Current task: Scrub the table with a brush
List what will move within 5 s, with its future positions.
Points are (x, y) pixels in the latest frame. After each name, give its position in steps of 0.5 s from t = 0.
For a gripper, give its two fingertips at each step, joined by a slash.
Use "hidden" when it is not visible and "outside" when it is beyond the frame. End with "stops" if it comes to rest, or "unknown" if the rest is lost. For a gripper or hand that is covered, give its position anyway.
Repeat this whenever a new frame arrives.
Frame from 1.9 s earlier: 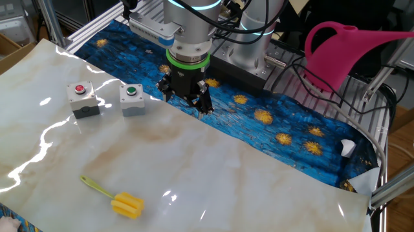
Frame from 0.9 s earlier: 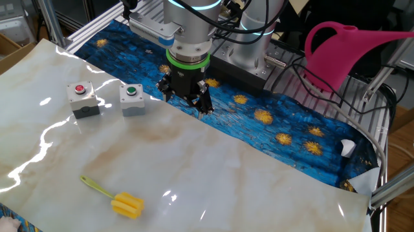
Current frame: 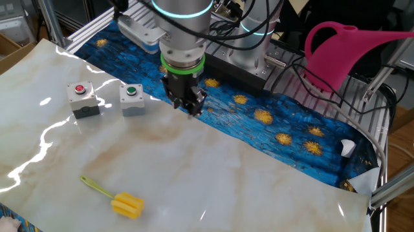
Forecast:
gripper: (191, 117)/(177, 106) (185, 114)/(183, 112) (177, 117)/(177, 117) (168, 121)/(168, 121) (159, 128)/(159, 128) (146, 137)/(146, 137) (141, 141)/(141, 141) (139, 144)/(139, 144) stops

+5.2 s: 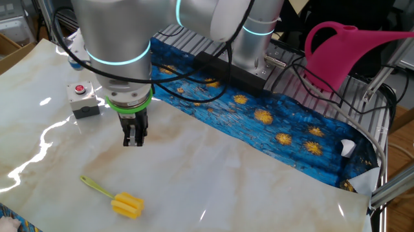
gripper: (139, 144)/(139, 144) (139, 145)/(139, 145) (129, 157)/(129, 157) (120, 165)/(120, 165) (110, 175)/(112, 169) (104, 184)/(109, 170) (102, 188)/(107, 174) (101, 192)/(106, 178) (102, 193)/(106, 179) (100, 196)/(105, 182) (99, 198)/(104, 184)

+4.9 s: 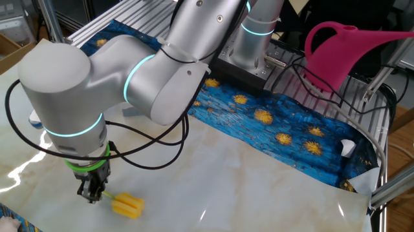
yellow sponge brush with green handle: (118, 200) (118, 200) (118, 200) (120, 191) (120, 190) (121, 183) (125, 173) (130, 170) (136, 166) (140, 160) (137, 157)
gripper: (99, 198)/(104, 184) (100, 198)/(105, 184) (100, 198)/(104, 185) (101, 193)/(102, 190) (100, 192)/(101, 190) (101, 188)/(101, 186) (107, 182)/(106, 180) (117, 182)/(115, 180) (129, 180)/(127, 179) (132, 176)/(130, 174) (128, 173)/(126, 172)

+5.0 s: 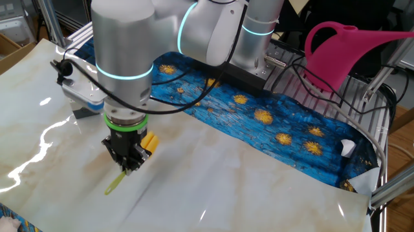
yellow sponge brush with green handle: (137, 157) (136, 159) (135, 160) (137, 162) (138, 164) (141, 167) (151, 173) (163, 179) (172, 182) (182, 185) (186, 182)
gripper: (128, 173)/(126, 172) (126, 173)/(124, 171) (126, 177)/(124, 175) (127, 177)/(125, 176) (128, 179)/(126, 177) (133, 183)/(131, 182) (141, 188)/(139, 187) (152, 193)/(150, 192) (164, 197)/(162, 195) (172, 198)/(171, 197) (174, 197)/(172, 196)

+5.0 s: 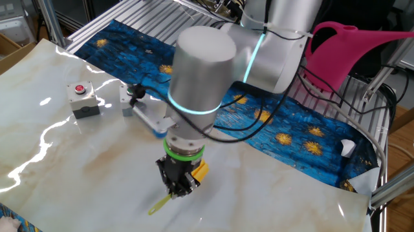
yellow sponge brush with green handle: (186, 182) (180, 184) (173, 177) (170, 172) (169, 172) (164, 169) (163, 170) (162, 174) (160, 182) stops
gripper: (174, 197)/(172, 196) (169, 198)/(167, 196) (160, 188)/(158, 186) (154, 181)/(153, 178) (151, 175)/(151, 173) (147, 169)/(148, 166) (145, 167)/(146, 165) (145, 166)/(147, 164) (143, 170)/(147, 164) (144, 171)/(150, 159) (147, 172)/(149, 159)

